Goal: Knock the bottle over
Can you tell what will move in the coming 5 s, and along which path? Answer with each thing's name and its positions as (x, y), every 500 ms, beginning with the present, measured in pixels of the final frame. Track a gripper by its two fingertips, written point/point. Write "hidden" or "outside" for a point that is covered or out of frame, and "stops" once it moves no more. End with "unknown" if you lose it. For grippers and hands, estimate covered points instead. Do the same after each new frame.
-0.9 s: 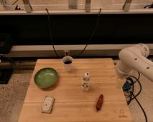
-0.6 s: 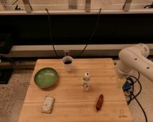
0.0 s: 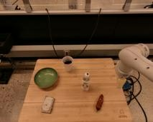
white bottle: (86, 82) (86, 82) (86, 82) (86, 82) (86, 82) (86, 82) (86, 82) (86, 82) (86, 82) (81, 84) (74, 85)
robot's right gripper: (117, 88)/(113, 71) (117, 88)/(113, 71) (112, 89)/(107, 72) (110, 89)/(105, 72) (107, 90)/(102, 73) (106, 90)/(101, 74) (102, 85)/(101, 79) (98, 82)/(98, 81) (93, 80)/(93, 79) (89, 80)/(88, 79) (86, 80)/(85, 79)

